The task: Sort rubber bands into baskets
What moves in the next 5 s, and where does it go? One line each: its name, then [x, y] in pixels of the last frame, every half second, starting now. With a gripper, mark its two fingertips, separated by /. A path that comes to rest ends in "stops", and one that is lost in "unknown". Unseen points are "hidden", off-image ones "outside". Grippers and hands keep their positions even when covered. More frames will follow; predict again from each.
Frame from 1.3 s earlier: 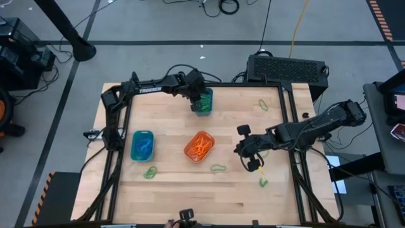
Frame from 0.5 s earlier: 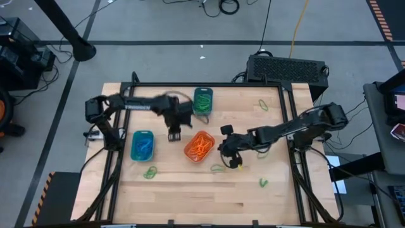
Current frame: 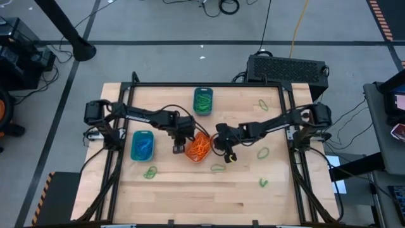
robot's left gripper: [185, 138]/[185, 142] [189, 146]/[189, 151] [189, 150]/[189, 155] [190, 151]/[190, 155] [180, 149]/[180, 153] [199, 161]/[198, 166] [235, 168]/[234, 173] [234, 168]/[232, 172] [232, 169]/[230, 173] [231, 169]/[229, 173] [235, 172]/[233, 177]
robot's right gripper: [215, 148]/[215, 148] [214, 146]/[214, 146] [213, 142]/[213, 142] [212, 142]/[212, 142] [218, 143]/[218, 143] [237, 155]/[237, 155] [250, 150]/[250, 150] [261, 173]/[261, 173] [261, 179]/[261, 174] [263, 185]/[262, 179] [259, 180]/[259, 179]

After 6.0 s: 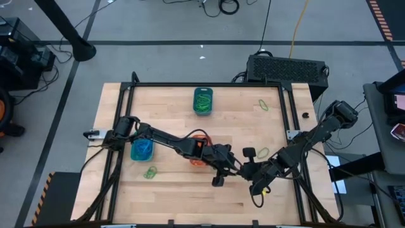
robot's left gripper: [237, 170]/[236, 175] [235, 169]/[234, 173] [231, 166]/[231, 167] [211, 113]/[211, 113] [203, 95]/[203, 95] [202, 97]/[203, 100] [192, 97]/[194, 102] [167, 130]/[168, 136] [159, 159]/[158, 166] [158, 163]/[156, 170] [156, 165]/[155, 170]
robot's right gripper: [237, 173]/[237, 173] [236, 171]/[236, 171] [235, 169]/[235, 166] [232, 160]/[233, 155] [232, 141]/[233, 138] [219, 132]/[220, 128] [220, 117]/[221, 113] [214, 128]/[215, 124] stops

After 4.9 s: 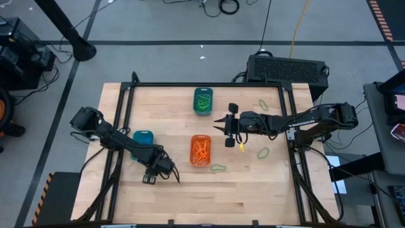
green rubber band: hidden hidden hidden [156, 172] hidden [202, 103] stops
robot's left gripper: [157, 164]/[155, 171] [155, 165]/[155, 165] [152, 168]/[152, 168] [176, 150]/[176, 150] [196, 107]/[196, 107] [201, 95]/[201, 95] [202, 95]/[202, 96] [201, 92]/[203, 96] [216, 134]/[215, 139] [228, 163]/[227, 168] [230, 165]/[229, 170]
robot's right gripper: [213, 126]/[214, 122] [215, 127]/[215, 123] [215, 127]/[216, 123] [215, 127]/[216, 123] [220, 125]/[220, 121] [233, 119]/[234, 115] stops

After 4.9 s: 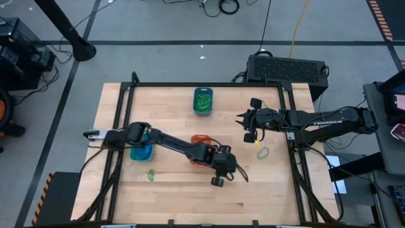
green rubber band: [263, 153] [263, 153] [263, 153] [263, 153] [263, 153] [263, 153] [263, 153] hidden hidden hidden [237, 145]
robot's left gripper: [230, 166]/[229, 171] [225, 162]/[224, 166] [223, 166]/[222, 170] [224, 167]/[223, 167] [218, 141]/[218, 141] [204, 103]/[204, 103] [204, 98]/[204, 99] [203, 98]/[205, 102] [205, 98]/[206, 103] [204, 115]/[204, 121] [219, 150]/[217, 155]
robot's right gripper: [236, 121]/[236, 117] [236, 120]/[236, 116] [235, 120]/[236, 116] [235, 120]/[236, 116] [241, 124]/[242, 120] [254, 138]/[255, 135] [262, 144]/[264, 141] [266, 147]/[268, 144] [268, 153]/[270, 150] [265, 151]/[265, 151] [233, 141]/[233, 141]

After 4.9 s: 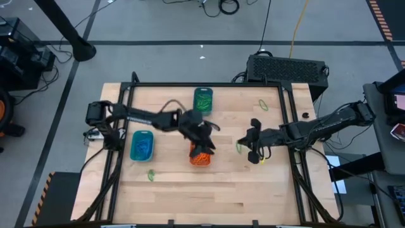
green rubber band: [239, 147] [230, 139] [227, 136] [227, 134] [230, 132] [224, 123] [215, 113] [206, 103] stops
robot's left gripper: [215, 147]/[214, 152] [224, 142]/[224, 148] [226, 136]/[226, 143] [227, 136]/[227, 140] [225, 136]/[225, 136] [210, 104]/[210, 104] [203, 96]/[203, 96] [204, 98]/[206, 99] [202, 96]/[206, 99] [200, 100]/[203, 104] [207, 93]/[210, 98]
robot's right gripper: [238, 142]/[238, 142] [228, 134]/[228, 134] [226, 131]/[226, 131] [224, 129]/[224, 129] [225, 131]/[225, 129] [239, 121]/[242, 116] [251, 106]/[255, 103] [259, 104]/[263, 102] [259, 108]/[263, 105] [260, 108]/[264, 106] [262, 108]/[262, 108]

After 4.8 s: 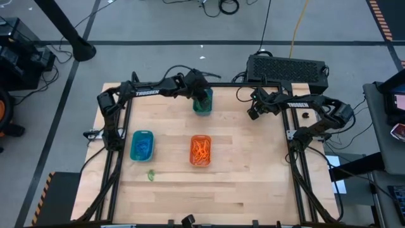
green rubber band: hidden hidden [225, 124] [222, 131] [221, 133] [220, 134] [216, 126] [207, 104] [205, 100] stops
robot's left gripper: [206, 93]/[209, 98] [212, 100]/[214, 106] [221, 121]/[221, 128] [222, 128]/[222, 135] [222, 131]/[220, 138] [221, 134]/[221, 135] [215, 115]/[215, 115] [203, 94]/[203, 94] [201, 97]/[202, 98] [199, 96]/[202, 100] [193, 101]/[194, 106]
robot's right gripper: [261, 108]/[263, 107] [252, 111]/[252, 111] [227, 124]/[227, 124] [224, 133]/[224, 133] [224, 135]/[224, 135] [224, 134]/[224, 134] [225, 121]/[226, 117] stops

